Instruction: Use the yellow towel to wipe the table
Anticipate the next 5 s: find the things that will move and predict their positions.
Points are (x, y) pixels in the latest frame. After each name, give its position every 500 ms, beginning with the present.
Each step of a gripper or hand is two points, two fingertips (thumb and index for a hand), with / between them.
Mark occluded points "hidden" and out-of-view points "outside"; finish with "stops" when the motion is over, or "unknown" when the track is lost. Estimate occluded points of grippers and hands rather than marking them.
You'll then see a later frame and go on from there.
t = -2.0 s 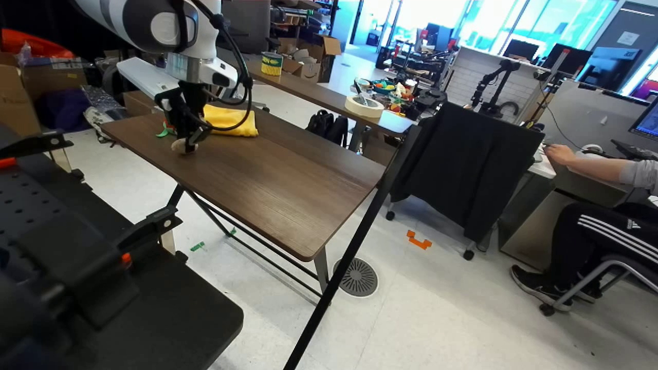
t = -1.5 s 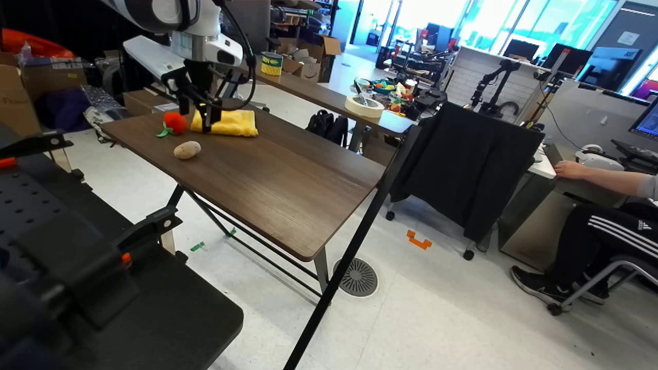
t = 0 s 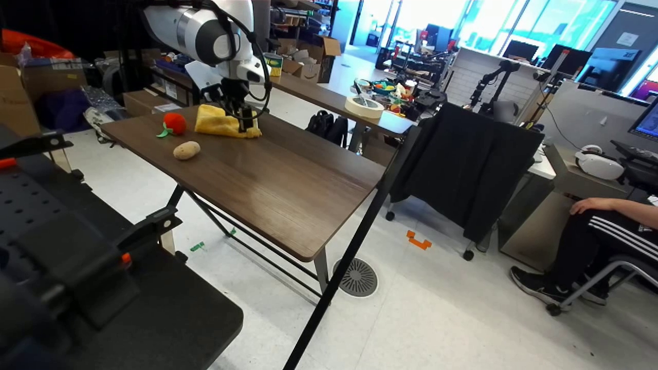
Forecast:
yellow towel: (227, 122) (294, 160) (312, 171) (301, 163) (289, 154) (309, 170) (305, 171) (313, 170) (333, 165) (295, 142) (274, 130)
gripper: (243, 138)/(230, 123) (307, 179)/(297, 162) (339, 210)/(331, 191) (278, 169)/(270, 152) (307, 182)/(299, 167) (321, 195)/(314, 180) (320, 195)/(307, 182) (326, 193)/(316, 178) (347, 195)/(345, 177) (308, 170)/(310, 154) (266, 150)/(266, 135)

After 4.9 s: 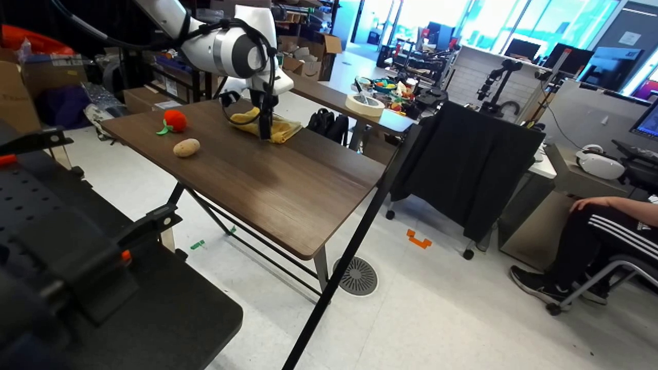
yellow towel: (266, 125) (295, 144) (349, 189) (323, 189) (274, 187) (284, 180) (319, 174) (332, 172) (335, 171) (339, 170) (312, 157)
gripper: (269, 151)/(270, 136) (298, 168)/(299, 155) (358, 212)/(351, 198) (348, 213)/(330, 200) (303, 208)/(277, 197) (302, 199)/(280, 184) (343, 198)/(331, 180) (322, 183)/(319, 167) (282, 160)/(281, 146) (327, 185)/(330, 169) (343, 203)/(343, 187)

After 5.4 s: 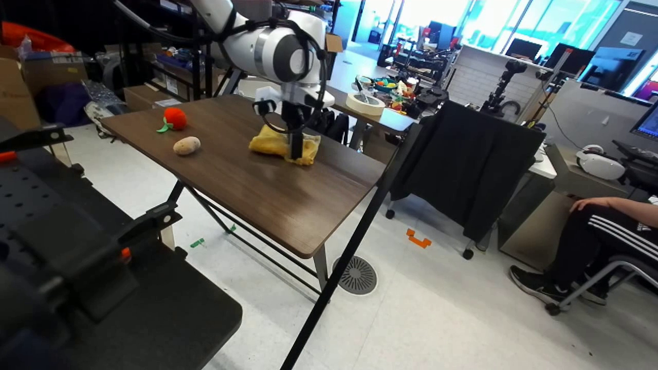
yellow towel: (285, 145) (271, 144) (300, 162) (305, 169) (277, 157) (273, 150) (269, 142) (262, 134) (255, 126) (271, 133) (277, 135)
human hand: (576, 202)/(569, 211) (581, 198)/(574, 205) (590, 191)/(584, 196) (596, 186)/(590, 190) outside outside outside outside (574, 203)/(566, 212) stops
gripper: (293, 173)/(289, 160) (246, 153)/(237, 141) (313, 175)/(303, 162) (322, 194)/(312, 180) (287, 178)/(274, 167) (292, 177)/(280, 164) (257, 161)/(244, 148) (224, 142)/(212, 131) (260, 150)/(252, 140) (305, 173)/(299, 161) (287, 160)/(281, 150)

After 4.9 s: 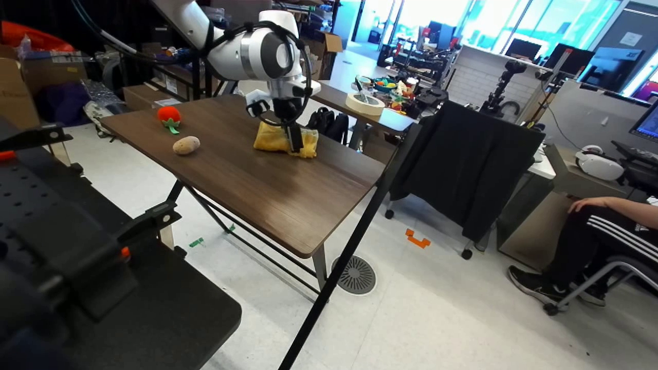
yellow towel: (286, 140) (251, 122) (261, 130) (273, 139) (286, 148) (283, 147) (305, 151) (324, 157) (288, 142) (273, 149) (296, 174)
gripper: (297, 166)/(290, 155) (261, 148)/(255, 139) (286, 161)/(283, 151) (311, 180)/(306, 171) (298, 159)/(290, 153) (285, 159)/(277, 152) (304, 175)/(300, 161) (328, 185)/(329, 167) (283, 164)/(279, 148) (265, 174)/(260, 160) (307, 204)/(305, 191)

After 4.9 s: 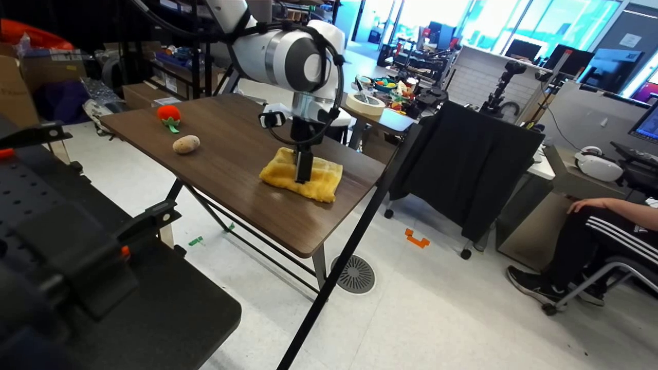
yellow towel: (302, 175) (278, 172) (264, 168) (283, 166) (302, 165) (298, 159) (294, 154) (296, 153) (249, 129) (219, 116) (282, 145)
gripper: (300, 198)/(298, 185) (294, 203)/(290, 192) (257, 184)/(249, 176) (290, 190)/(289, 180) (294, 182)/(294, 172) (263, 163)/(263, 153) (282, 173)/(285, 162) (291, 178)/(294, 167) (244, 154)/(241, 142) (220, 141)/(210, 133) (290, 159)/(277, 155)

